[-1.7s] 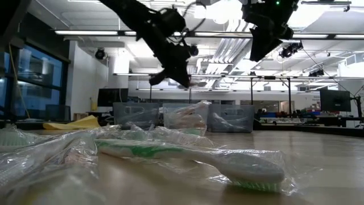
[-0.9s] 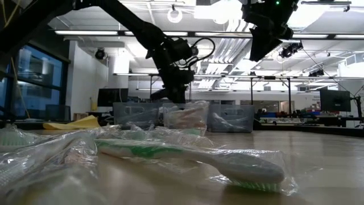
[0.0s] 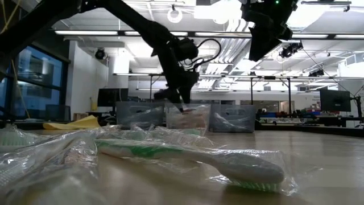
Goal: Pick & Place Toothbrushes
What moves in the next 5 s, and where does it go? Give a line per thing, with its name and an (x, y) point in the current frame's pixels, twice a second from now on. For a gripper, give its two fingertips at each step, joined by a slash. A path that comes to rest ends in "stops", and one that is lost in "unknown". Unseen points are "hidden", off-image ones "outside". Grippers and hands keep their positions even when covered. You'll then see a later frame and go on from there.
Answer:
wrapped orange toothbrush: (91, 134) (91, 134) (91, 134) (91, 134) (91, 134) (91, 134) (89, 131) (85, 125) (129, 66) (151, 37) (156, 32)
robot's left gripper: (187, 106)/(181, 110) (172, 93)/(169, 94) (142, 71)/(142, 71) (99, 68)/(98, 67) (84, 102)/(80, 102) (104, 120)/(84, 122) (99, 133)/(84, 134) (80, 128)/(79, 128) (125, 73)/(125, 73) (154, 43)/(154, 43) (154, 43)/(154, 43)
robot's right gripper: (251, 61)/(254, 61) (251, 61)/(255, 61) (253, 62)/(257, 62) (253, 62)/(256, 62) (252, 61)/(256, 62) (252, 61)/(255, 62) (251, 61)/(254, 61) (250, 65)/(253, 65) (205, 55)/(208, 55) (174, 37)/(177, 39) (155, 13)/(159, 15)

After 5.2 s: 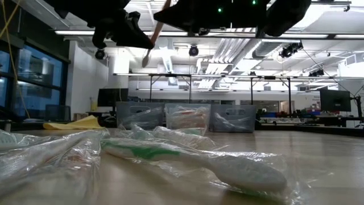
wrapped orange toothbrush: (156, 33) (164, 43) (173, 61) (181, 78) (184, 88) (185, 96) (187, 105) (187, 109) stops
robot's left gripper: (153, 45)/(153, 45) (147, 51)/(145, 56) (133, 67)/(129, 71) (127, 77)/(122, 79) (127, 82)/(122, 84) (126, 82)/(121, 85) (126, 83)/(120, 85) (126, 82)/(120, 85) (126, 82)/(120, 85) (125, 83)/(120, 85) (124, 84)/(118, 87)
robot's right gripper: (155, 15)/(158, 17) (165, 29)/(166, 29) (184, 49)/(185, 49) (184, 68)/(184, 68) (183, 78)/(184, 78) (179, 89)/(186, 90) (183, 89)/(193, 91) (185, 90)/(186, 90) (189, 103)/(189, 103) (190, 102)/(190, 102) (197, 81)/(198, 81)

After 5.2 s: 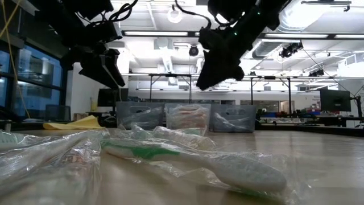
wrapped green toothbrush: (176, 137) (176, 137) (176, 137) (176, 137) (169, 106) (160, 80) (155, 73) (152, 69) (149, 65) (143, 70) (135, 81)
wrapped orange toothbrush: (177, 141) (177, 141) (180, 141) (179, 141) (183, 140) (187, 140) stops
robot's left gripper: (124, 84)/(118, 87) (124, 84)/(118, 87) (124, 84)/(118, 87) (124, 84)/(118, 87) (127, 81)/(121, 84) (141, 66)/(137, 69) (139, 72)/(134, 80) (135, 77)/(135, 78) (134, 78)/(134, 79) (125, 84)/(125, 84) (127, 99)/(127, 99)
robot's right gripper: (198, 86)/(201, 89) (191, 105)/(198, 106) (194, 137)/(201, 135) (189, 139)/(193, 138) (191, 114)/(191, 114) (185, 79)/(186, 79) (169, 69)/(169, 70) (171, 72)/(172, 73) (167, 69)/(174, 74) (192, 61)/(200, 64) (194, 60)/(203, 63)

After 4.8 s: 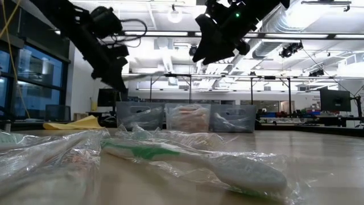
wrapped green toothbrush: (135, 77) (134, 86) (132, 96) (136, 98) (139, 102) (139, 106) (139, 110) (138, 113) (139, 114) (138, 116) (137, 117)
robot's left gripper: (126, 92)/(126, 92) (134, 98)/(134, 98) (130, 101)/(130, 101) (128, 102)/(130, 101) (133, 95)/(137, 92) (126, 95)/(133, 91) (137, 88)/(144, 84) (153, 97)/(153, 97) (157, 108)/(157, 108) (149, 112)/(149, 112) (150, 108)/(150, 108)
robot's right gripper: (194, 60)/(203, 63) (194, 60)/(203, 63) (195, 61)/(204, 64) (195, 61)/(204, 64) (196, 63)/(205, 65) (197, 63)/(206, 66) (196, 62)/(205, 65) (195, 62)/(205, 64) (196, 63)/(206, 65) (197, 63)/(206, 65) (200, 66)/(208, 68)

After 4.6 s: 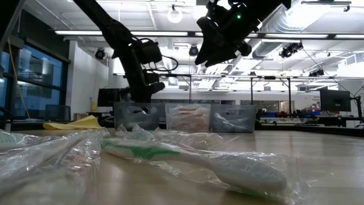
wrapped green toothbrush: (137, 117) (137, 117) (137, 117) (136, 117) (129, 117) (126, 117) stops
wrapped orange toothbrush: (187, 140) (187, 140) (187, 140) (187, 140) (187, 140) (187, 140) (187, 140) (187, 140) (187, 140) (192, 140) (203, 128)
gray plastic bin: (137, 116) (137, 116) (137, 116) (136, 116) (129, 116) (126, 116) stops
robot's left gripper: (148, 112)/(148, 112) (149, 104)/(149, 104) (144, 104)/(146, 105) (140, 114)/(147, 115) (138, 115)/(139, 115) (133, 115)/(134, 115) (134, 104)/(141, 106) (126, 81)/(131, 82) (117, 75)/(118, 75) (117, 71)/(118, 71) (116, 72)/(117, 72)
robot's right gripper: (197, 63)/(206, 66) (201, 68)/(210, 69) (201, 68)/(210, 70) (201, 68)/(210, 70) (201, 68)/(210, 70) (201, 68)/(210, 70) (201, 68)/(210, 70) (202, 63)/(210, 70) (189, 94)/(200, 104) (173, 133)/(187, 133) (194, 140)/(195, 140)

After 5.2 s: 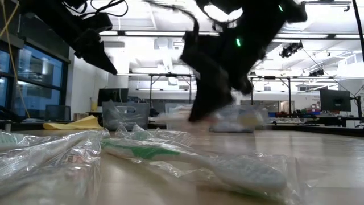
wrapped orange toothbrush: (208, 120) (201, 98) (195, 89) (191, 100) (189, 106) (189, 106) (189, 107) (189, 107) (189, 107) hidden hidden
robot's right gripper: (194, 121)/(195, 121) (185, 75)/(185, 75) (189, 87)/(189, 87) (187, 97)/(187, 97) (185, 102)/(185, 102) (183, 103)/(187, 104) (186, 87)/(193, 89) (178, 72)/(184, 76) (154, 101)/(164, 102) (141, 123)/(152, 123) (138, 126)/(148, 127)

